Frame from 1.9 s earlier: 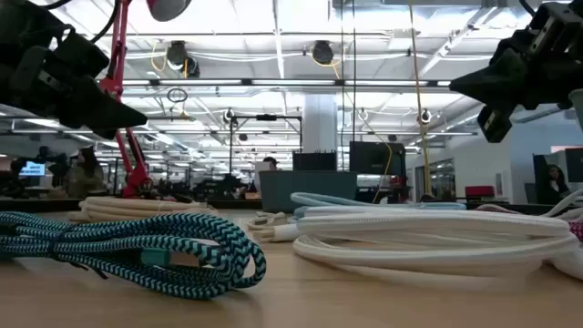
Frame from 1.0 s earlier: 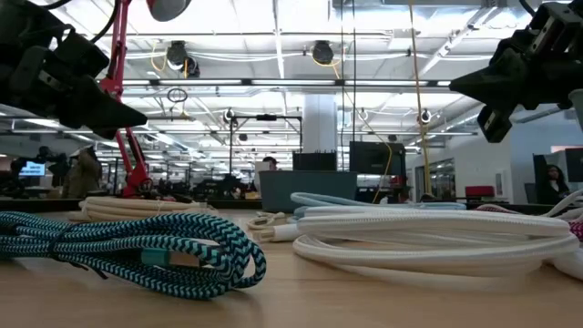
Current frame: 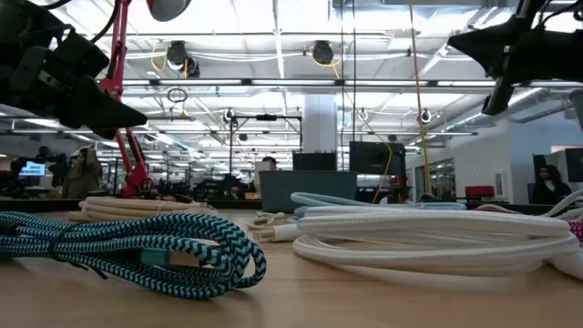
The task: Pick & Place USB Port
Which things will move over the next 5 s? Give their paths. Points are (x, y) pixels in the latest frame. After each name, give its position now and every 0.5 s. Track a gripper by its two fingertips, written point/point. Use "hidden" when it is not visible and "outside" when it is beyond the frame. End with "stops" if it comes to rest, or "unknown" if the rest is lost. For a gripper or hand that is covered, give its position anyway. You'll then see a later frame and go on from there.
robot's left gripper: (145, 120)/(144, 119) (145, 120)/(144, 119) (145, 17)/(144, 13) (89, 31)/(88, 28) outside outside outside (168, 69)/(168, 67) (167, 151)/(165, 150) (189, 182)/(175, 185) (178, 204)/(168, 207)
robot's right gripper: (445, 54)/(445, 54) (445, 69)/(445, 69) (448, 71)/(448, 71) (449, 72)/(449, 72) (448, 74)/(448, 74) (448, 77)/(448, 77) outside outside/(372, 4) outside/(369, 10) stops

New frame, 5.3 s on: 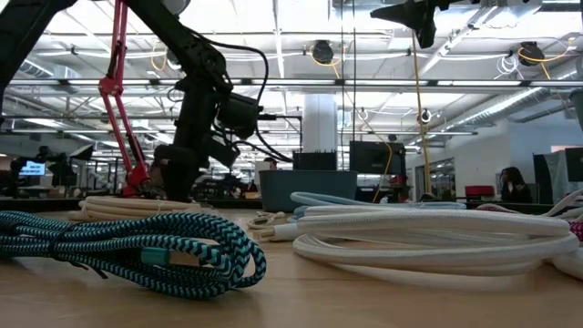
grey coiled USB cable: hidden hidden hidden hidden (235, 129) (289, 122) (302, 145) hidden hidden hidden hidden
robot's left gripper: (175, 206)/(169, 207) (183, 210)/(180, 210) (168, 220)/(167, 220) (180, 186)/(180, 186) (255, 114)/(256, 114) (304, 118)/(305, 118) (317, 139)/(318, 139) (321, 157)/(322, 157) (326, 175)/(326, 175) (319, 180)/(322, 181) (321, 138)/(327, 139)
robot's right gripper: outside/(371, 11) outside/(371, 11) outside/(371, 11) outside/(372, 11) outside/(372, 10) outside/(380, 17) outside/(398, 27) (404, 3)/(401, 30) (402, 6)/(400, 32) (400, 10)/(399, 34) (400, 11)/(399, 35)

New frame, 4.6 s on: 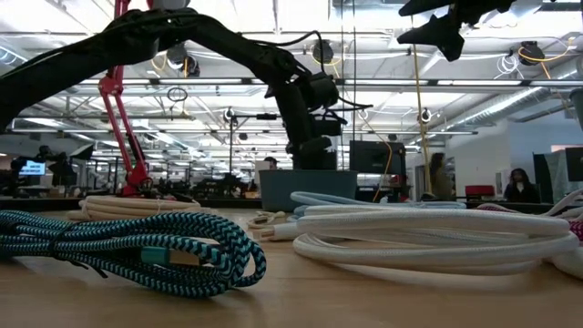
robot's left gripper: (318, 180)/(322, 182) (324, 123)/(331, 120) (310, 156)/(310, 155) (291, 190)/(291, 190) (295, 187)/(295, 187) (301, 189)/(301, 189) (312, 178)/(312, 178) (299, 82)/(299, 82) outside outside (180, 17)/(179, 15)
robot's right gripper: (400, 11)/(399, 35) (400, 11)/(399, 35) (401, 12)/(399, 35) (401, 12)/(400, 35) (401, 12)/(400, 35) (400, 12)/(399, 36) (401, 12)/(400, 35) (403, 2)/(401, 30) outside (354, 8)/(358, 31) (376, 98)/(384, 105)

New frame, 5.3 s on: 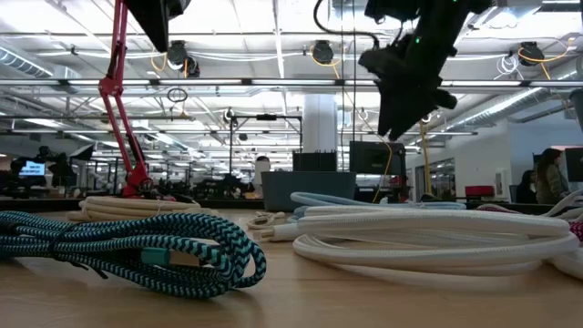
light blue coiled USB cable: (419, 210) (419, 210) (419, 210) (421, 206) (448, 162) (508, 66) hidden hidden hidden hidden hidden
robot's left gripper: (165, 52)/(164, 50) (171, 53)/(171, 52) (172, 53)/(171, 52) (171, 53)/(170, 52) (173, 53)/(172, 52) (186, 48)/(185, 47) stops
robot's right gripper: (386, 130)/(395, 133) (396, 173)/(406, 173) (395, 190)/(405, 191) (391, 210)/(400, 210) (405, 160)/(408, 161) (536, 4)/(534, 14) outside outside outside outside outside

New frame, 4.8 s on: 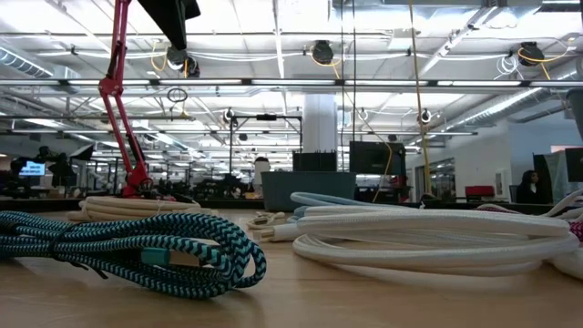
light blue coiled USB cable: (357, 210) (357, 210) (357, 210) (357, 210) (357, 210) (357, 210) (357, 210) (361, 210) (362, 185) (358, 110) (425, 23)
robot's left gripper: (183, 49)/(182, 47) (192, 53)/(191, 52) (192, 53)/(192, 52) (190, 53)/(189, 51) (189, 51)/(188, 49) (189, 51)/(189, 49) (189, 50)/(188, 49) (188, 50)/(188, 49) (195, 47)/(194, 46) (208, 39)/(208, 37) (199, 38)/(199, 37)
robot's right gripper: outside outside outside/(387, 28) (363, 70)/(364, 97) (407, 129)/(396, 147) (421, 148)/(405, 160) (424, 162)/(405, 171) (426, 206)/(407, 209) (410, 210)/(407, 210) (326, 89)/(327, 91) outside

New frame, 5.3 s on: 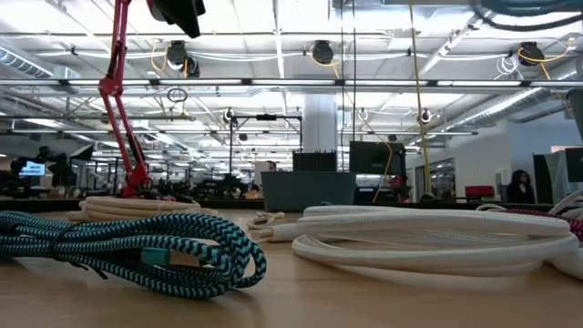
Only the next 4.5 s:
robot's left gripper: (197, 36)/(196, 34) (172, 22)/(169, 20) (154, 18)/(151, 16) (158, 17)/(155, 15) (168, 18)/(166, 16) (165, 20)/(163, 18) (162, 23)/(159, 21) (162, 21)/(159, 19) (212, 8)/(211, 5) (282, 1)/outside
robot's right gripper: outside outside outside outside outside outside outside outside outside/(476, 6) outside/(433, 7)

